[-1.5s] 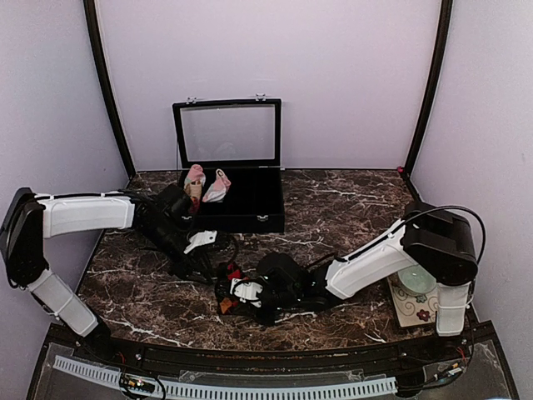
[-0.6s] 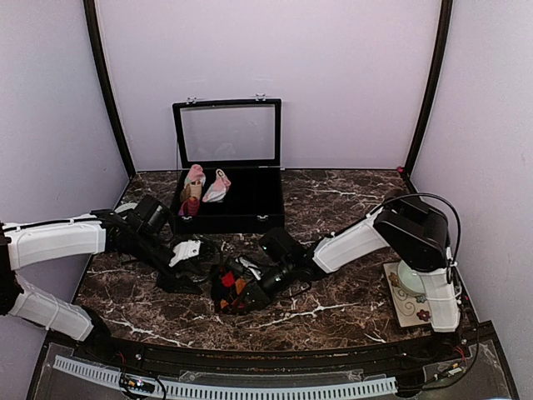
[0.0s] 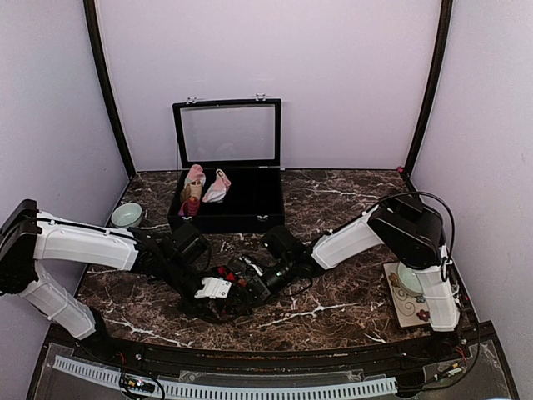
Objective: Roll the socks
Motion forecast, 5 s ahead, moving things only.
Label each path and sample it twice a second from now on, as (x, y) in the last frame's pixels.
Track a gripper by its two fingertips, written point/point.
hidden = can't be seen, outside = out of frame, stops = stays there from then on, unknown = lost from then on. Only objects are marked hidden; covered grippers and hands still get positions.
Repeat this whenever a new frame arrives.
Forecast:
black argyle socks: (230, 291) (230, 293) (229, 296) (229, 298) (227, 299) (226, 299) (222, 298) (216, 298) stops
left gripper: (222, 321)/(232, 307) (223, 319)/(233, 307) (225, 317)/(233, 308) (226, 315)/(233, 309) (224, 318)/(232, 313) (222, 317)/(230, 312) (216, 305)/(222, 301) (207, 288)/(212, 285) (208, 291)/(214, 287) (204, 287)/(210, 284) (198, 300)/(205, 296)
right gripper: (238, 309)/(234, 302) (262, 307)/(255, 296) (285, 304)/(276, 290) (296, 305)/(286, 288) (244, 318)/(244, 304) (216, 316)/(216, 305) (212, 309)/(212, 299) (211, 304)/(211, 296) stops

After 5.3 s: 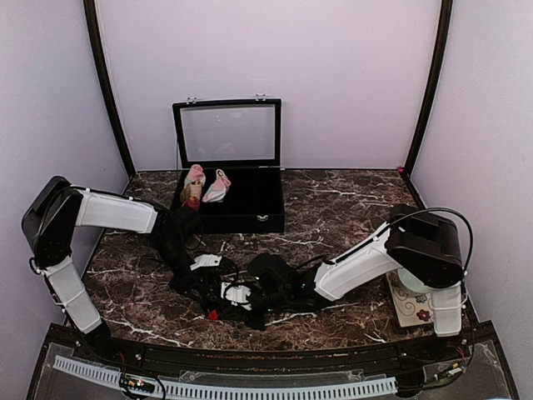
left gripper: (206, 308)/(214, 302) (202, 295)/(210, 290) (199, 282)/(205, 278) (205, 277)/(211, 273) (216, 281)/(223, 278) (210, 278)/(217, 275) (198, 272)/(205, 269) (186, 266)/(194, 264) (191, 286)/(200, 280) (203, 317)/(213, 305) (211, 322)/(221, 310)
right gripper: (210, 303)/(210, 295) (210, 305)/(209, 296) (210, 306)/(209, 298) (211, 308)/(209, 300) (212, 313)/(210, 305) (213, 316)/(210, 308) (214, 319)/(211, 311) (215, 321)/(212, 314) (218, 319)/(214, 312) (221, 314)/(217, 308) (223, 312)/(218, 306)

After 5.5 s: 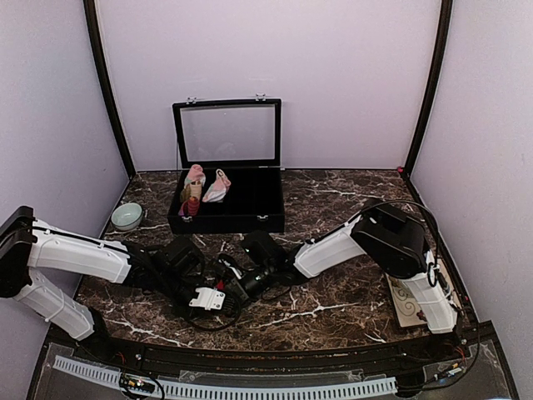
left gripper: (219, 318)/(229, 307) (223, 309)/(231, 300) (219, 308)/(226, 301) (207, 310)/(215, 303) (207, 310)/(215, 303) (205, 311)/(213, 304) (204, 312)/(212, 305) (204, 312)/(212, 305) (210, 310)/(217, 304) stops
right gripper: (225, 311)/(220, 304) (237, 304)/(232, 298) (255, 286)/(250, 282) (243, 261)/(237, 255) (236, 271)/(230, 262) (279, 253)/(273, 245) (243, 260)/(237, 254) (226, 273)/(220, 266) (250, 281)/(245, 274) (286, 285)/(276, 273) (235, 316)/(230, 301)

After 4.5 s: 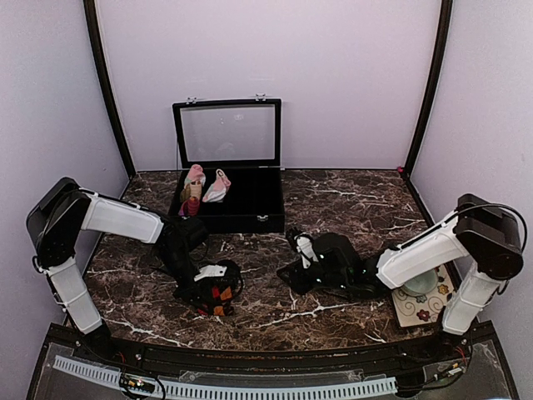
black argyle socks: (218, 290) (217, 289) (217, 289) (217, 287) (217, 286) (224, 283) stops
left gripper: (210, 310)/(217, 304) (209, 310)/(216, 305) (207, 309)/(213, 304) (203, 305)/(210, 300) (188, 287)/(196, 282) (194, 293)/(202, 285) (207, 303)/(218, 291) (214, 300)/(222, 292) (217, 295)/(224, 289) (212, 300)/(220, 295) (211, 297)/(219, 292)
right gripper: (289, 285)/(278, 273) (230, 319)/(226, 303) (198, 306)/(198, 293) (200, 300)/(200, 290) (214, 301)/(212, 292) (231, 299)/(226, 292) (236, 298)/(231, 292) (238, 298)/(233, 291) (242, 300)/(235, 293) (258, 314)/(250, 307) (204, 307)/(203, 294)

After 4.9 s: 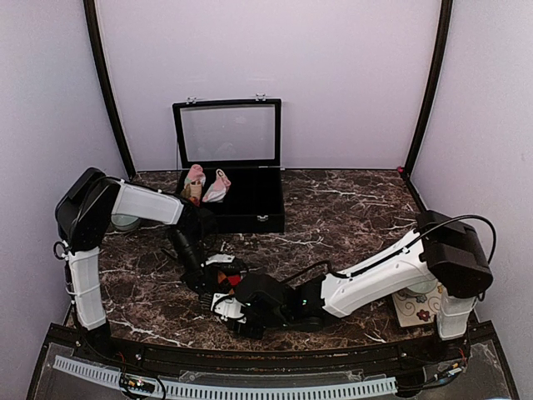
black argyle socks: (225, 283) (224, 282) (223, 281) (220, 281) (219, 281) (219, 279) (220, 279) (223, 278) (226, 275) (231, 274) (237, 275)
left gripper: (212, 298)/(219, 292) (211, 297)/(218, 292) (209, 295)/(216, 290) (200, 289)/(207, 284) (185, 271)/(193, 266) (196, 296)/(208, 283) (206, 296)/(216, 285) (212, 292)/(220, 285) (213, 292)/(220, 286) (217, 292)/(223, 287) (222, 292)/(229, 287)
right gripper: (205, 308)/(203, 296) (201, 300)/(201, 288) (203, 295)/(203, 285) (206, 293)/(206, 284) (219, 294)/(216, 286) (227, 294)/(222, 287) (229, 294)/(224, 288) (236, 299)/(228, 292) (269, 303)/(259, 291) (272, 304)/(263, 291) (253, 305)/(248, 293)

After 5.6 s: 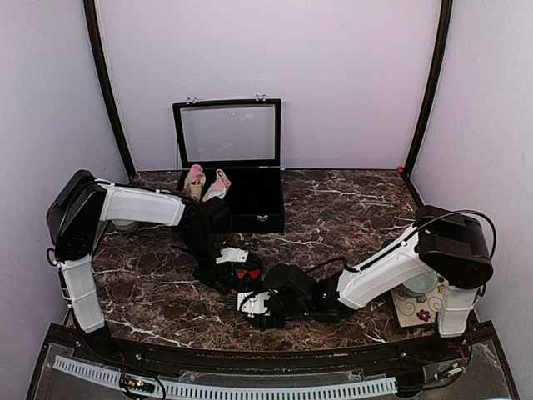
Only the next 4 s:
left gripper: (227, 292)/(235, 287) (227, 288)/(236, 283) (227, 288)/(235, 282) (222, 286)/(231, 279) (228, 282)/(236, 276) (232, 280)/(240, 274) stops
right gripper: (232, 307)/(231, 295) (227, 300)/(227, 288) (227, 286)/(228, 276) (231, 278)/(231, 269) (240, 283)/(237, 275) (251, 286)/(246, 277) (267, 283)/(257, 271) (283, 280)/(268, 264) (268, 286)/(260, 271)

